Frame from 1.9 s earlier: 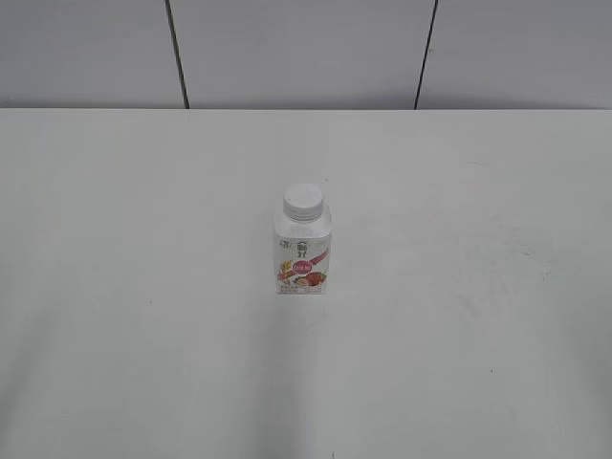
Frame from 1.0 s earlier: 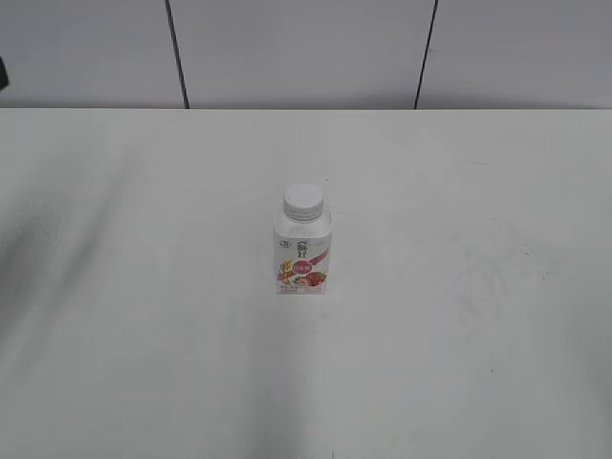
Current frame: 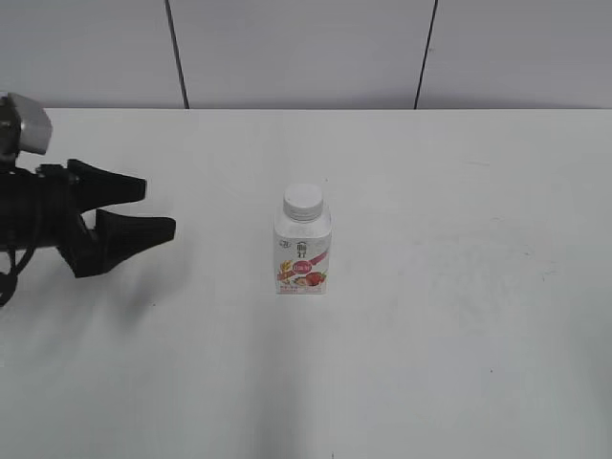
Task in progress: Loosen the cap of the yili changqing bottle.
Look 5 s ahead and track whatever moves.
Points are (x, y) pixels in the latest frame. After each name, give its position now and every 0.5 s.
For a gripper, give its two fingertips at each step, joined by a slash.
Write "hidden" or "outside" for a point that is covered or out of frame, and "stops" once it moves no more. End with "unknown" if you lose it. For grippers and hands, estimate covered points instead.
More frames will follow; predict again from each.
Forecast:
robot's left gripper: (149, 194)/(168, 224) (252, 219)/(255, 254) (313, 233)/(315, 270) (313, 249)/(317, 282) (313, 251)/(316, 274) (313, 250)/(316, 274) (313, 249)/(316, 273) (313, 249)/(316, 273) (313, 249)/(316, 272) stops
robot's right gripper: outside outside outside outside outside outside outside outside outside (439, 161)/(500, 179) (314, 151)/(366, 165)

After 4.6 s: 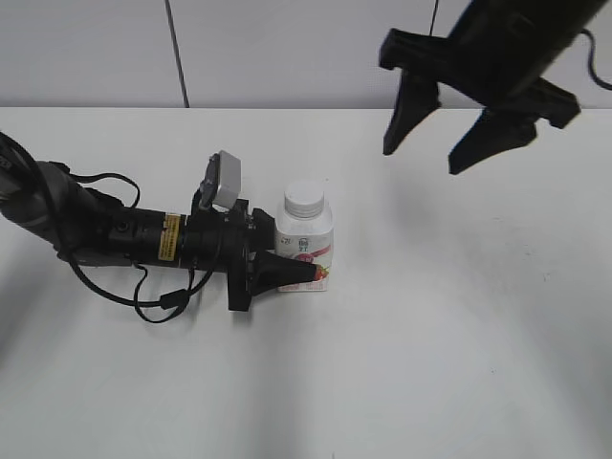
robot's right gripper: (392, 151)/(450, 167) (295, 160)/(347, 173) (274, 174)/(324, 186) (280, 185)/(323, 194) (281, 188)/(322, 196) (284, 189)/(320, 195) (285, 190)/(327, 196) (282, 178)/(329, 185) (276, 185)/(323, 189) (279, 201)/(326, 203) (284, 195)/(322, 197)

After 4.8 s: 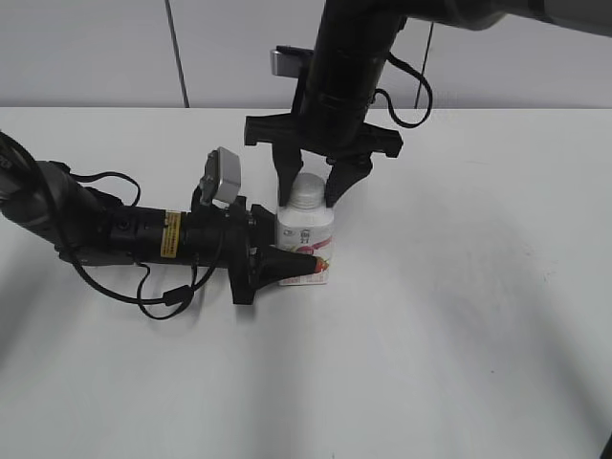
white bottle cap: (307, 189) (305, 190) (302, 192) (299, 195) (298, 196) (295, 193) (293, 176) (340, 151) (441, 135) (572, 244) (588, 280)
robot's right gripper: (283, 200)/(323, 201) (285, 196)/(322, 196) (287, 207)/(309, 190) (294, 211)/(300, 186) (298, 211)/(296, 185) (294, 208)/(292, 182) (292, 202)/(292, 176) (315, 147)/(329, 123) (419, 139)/(449, 133) (545, 243)/(581, 246) (566, 279)/(602, 281)

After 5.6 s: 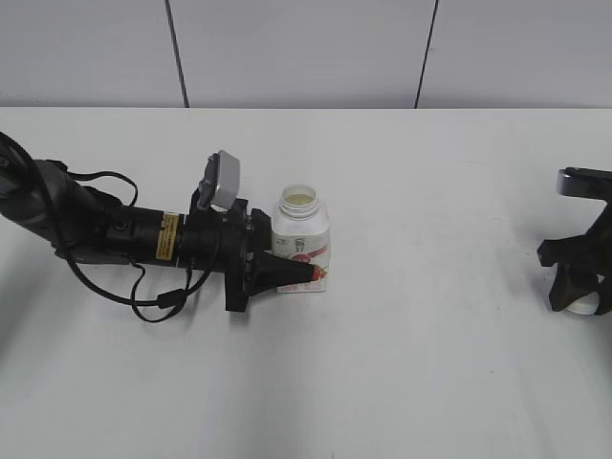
white bottle cap: (580, 300) (574, 302) (568, 303) stops
robot's left gripper: (312, 251)/(314, 273) (312, 251)/(314, 273) (312, 251)/(314, 274) (314, 241)/(317, 281) (316, 180)/(316, 222) (171, 64)/(211, 90) (41, 97)/(99, 107) outside/(37, 125) outside outside outside
robot's right gripper: (558, 306)/(593, 307) (555, 306)/(596, 308) (547, 298)/(597, 302) (544, 275)/(595, 283) (572, 213)/outside (602, 161)/outside outside outside outside outside outside

